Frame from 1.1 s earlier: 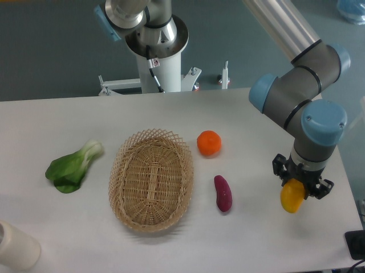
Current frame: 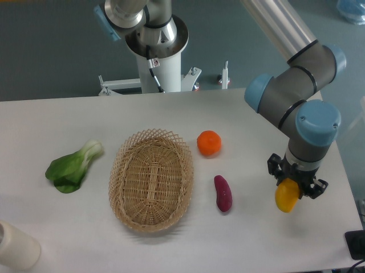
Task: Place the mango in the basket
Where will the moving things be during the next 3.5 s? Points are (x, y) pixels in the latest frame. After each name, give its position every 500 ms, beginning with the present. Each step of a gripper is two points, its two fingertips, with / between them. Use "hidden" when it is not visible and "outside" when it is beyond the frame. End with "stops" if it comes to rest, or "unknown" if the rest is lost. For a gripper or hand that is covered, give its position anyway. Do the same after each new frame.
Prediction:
yellow mango: (289, 191) (266, 195) (230, 204) (190, 195) (165, 188) (150, 185) (153, 190) (153, 190)
gripper: (298, 194)/(284, 185) (275, 198)/(261, 190) (239, 207)/(225, 198) (195, 199)/(183, 190) (164, 195)/(155, 185) (154, 192)/(141, 176) (169, 193)/(149, 171) (238, 204)/(211, 185)

